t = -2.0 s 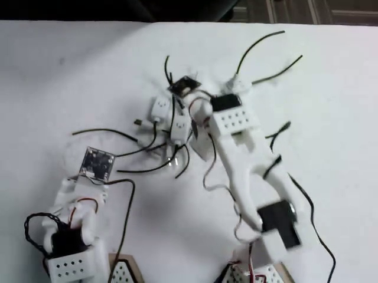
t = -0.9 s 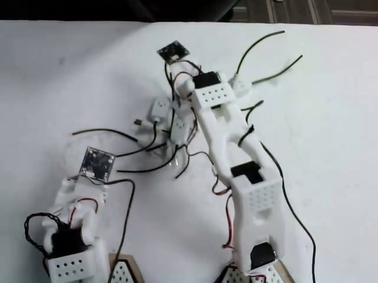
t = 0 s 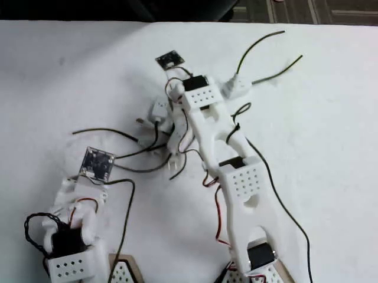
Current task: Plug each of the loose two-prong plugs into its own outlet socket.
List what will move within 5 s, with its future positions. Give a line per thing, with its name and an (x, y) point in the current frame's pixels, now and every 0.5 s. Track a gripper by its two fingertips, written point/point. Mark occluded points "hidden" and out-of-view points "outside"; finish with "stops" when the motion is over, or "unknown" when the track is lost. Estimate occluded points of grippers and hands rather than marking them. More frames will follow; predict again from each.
white outlet socket with black cord: (178, 140) (190, 170) stops
white two-prong plug with black cord: hidden (197, 144) (211, 169) (219, 170) (218, 170) (218, 173) (222, 173) (224, 174) (231, 166) (236, 166) (241, 165)
white two-prong plug with black cord: (174, 158) (167, 163) (169, 166) (174, 166) (173, 166) (173, 166) (173, 166) (173, 166) (171, 165) (169, 162) (168, 162)
left gripper: (97, 177)/(104, 179) (97, 177)/(104, 179) (97, 177)/(104, 179) (97, 177)/(104, 179) (97, 177)/(104, 179) (97, 177)/(104, 179) (97, 177)/(104, 179) (97, 177)/(104, 179) (97, 177)/(104, 179) (77, 166)/(99, 174) (79, 156)/(107, 173)
right gripper: (177, 119)/(185, 114) (185, 131)/(192, 127) (197, 152)/(204, 148) (213, 159)/(223, 154) (212, 163)/(227, 157) (209, 168)/(227, 161) (215, 173)/(230, 166) (218, 174)/(231, 168) (225, 167)/(238, 163) (230, 169)/(243, 164) (236, 167)/(250, 164)

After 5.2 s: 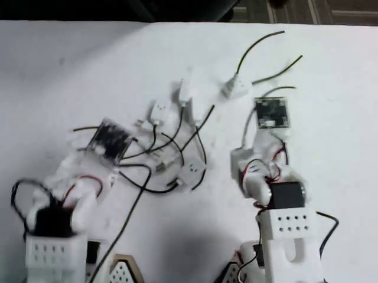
white outlet socket with black cord: (191, 173) (191, 173) (191, 173) hidden hidden hidden (159, 175) (153, 179) (153, 179) (155, 184) (161, 196)
white two-prong plug with black cord: (243, 164) (255, 157) (263, 152) stops
left gripper: (86, 153)/(115, 173) (127, 160)/(150, 180) (159, 165)/(178, 185) (157, 167)/(173, 183) (152, 168)/(165, 182) (136, 167)/(150, 184) (123, 158)/(141, 176) (121, 159)/(138, 175) (127, 162)/(144, 179) (126, 162)/(143, 179) (140, 170)/(155, 190)
right gripper: (239, 165)/(253, 164) (249, 162)/(263, 163) (257, 160)/(271, 162) stops

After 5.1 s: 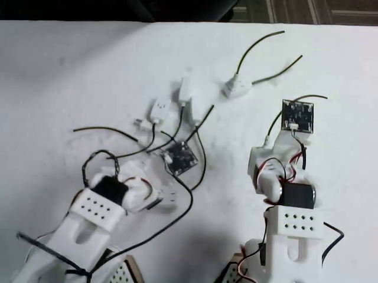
white outlet socket with black cord: (162, 198) (162, 199) (162, 199) (169, 196) (177, 194) (177, 193) (177, 193) (177, 193) (177, 193) hidden hidden
white two-prong plug with black cord: (262, 153) (262, 153) (262, 153) (262, 154) (261, 157) (254, 161) (220, 169) (186, 177) (168, 182) (166, 186) (164, 190)
left gripper: (142, 172)/(157, 192) (140, 170)/(155, 192) (148, 176)/(160, 202) (155, 177)/(168, 200) (162, 177)/(177, 196) (151, 164)/(169, 184) (136, 155)/(156, 168) (120, 145)/(143, 152) (117, 143)/(139, 150) (127, 151)/(146, 164) (137, 158)/(153, 179)
right gripper: (256, 162)/(270, 163) (256, 162)/(270, 163) (256, 162)/(270, 163) (256, 162)/(270, 164) (254, 164)/(268, 165) (247, 167)/(261, 167) (213, 174)/(226, 170) (179, 181)/(192, 173) (159, 186)/(171, 177) (154, 191)/(166, 181) (149, 195)/(161, 185)

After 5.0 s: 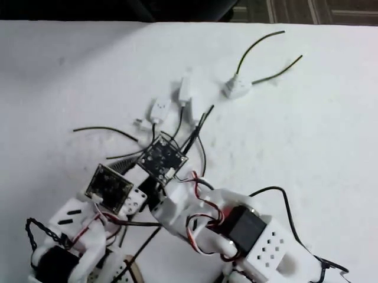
left gripper: (137, 158)/(153, 179) (125, 154)/(143, 169) (113, 150)/(133, 159) (102, 147)/(123, 151) (93, 146)/(115, 147) (87, 145)/(108, 145) (70, 148)/(93, 148) (67, 149)/(89, 150) (85, 156)/(108, 162) (101, 163)/(121, 175) (115, 171)/(132, 187)
right gripper: (149, 195)/(161, 185) (161, 188)/(172, 178) (172, 180)/(184, 171) (182, 175)/(193, 166) (182, 178)/(194, 170) (182, 180)/(193, 172) (184, 184)/(195, 176) (185, 185)/(197, 177) (189, 181)/(201, 174) (196, 179)/(208, 173) (199, 179)/(212, 173)

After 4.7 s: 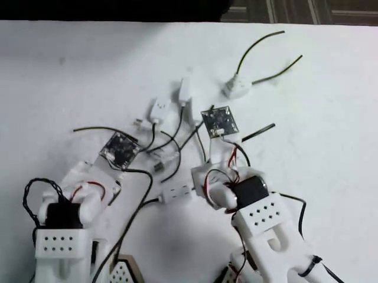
white outlet socket with black cord: (177, 193) (177, 193) (179, 194) (180, 195) (180, 195) (180, 195) (179, 192) (177, 185) (177, 181) stops
left gripper: (106, 166)/(124, 180) (120, 175)/(137, 192) (130, 181)/(146, 201) (136, 178)/(152, 199) (144, 171)/(161, 192) (161, 174)/(174, 198) (168, 176)/(181, 198) (169, 173)/(183, 191) (165, 165)/(182, 183) (144, 150)/(164, 170) (106, 149)/(130, 165)
right gripper: (199, 179)/(212, 173) (200, 179)/(213, 173) (207, 175)/(220, 171) (223, 168)/(236, 166) (245, 160)/(258, 161) (251, 159)/(265, 160) (251, 159)/(265, 160) (251, 159)/(265, 160) (251, 159)/(265, 160) (251, 159)/(265, 160) (248, 160)/(261, 161)

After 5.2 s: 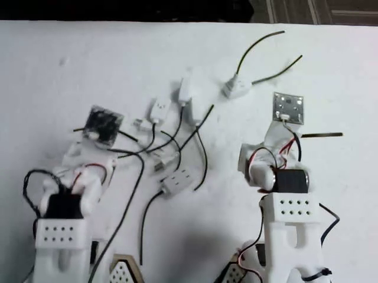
left gripper: (90, 154)/(115, 166) (84, 163)/(110, 173) (87, 170)/(113, 179) (87, 171)/(114, 180) (87, 171)/(115, 180) (87, 171)/(115, 180) (87, 171)/(115, 180) (87, 171)/(115, 180) (87, 171)/(115, 180) (86, 171)/(113, 179) (83, 171)/(110, 179)
right gripper: (246, 160)/(259, 162) (234, 163)/(247, 162) (225, 167)/(239, 164) (198, 159)/(212, 154) (180, 164)/(193, 157) (177, 169)/(189, 161) (180, 172)/(191, 165) (182, 178)/(194, 170) (184, 183)/(196, 174) stops

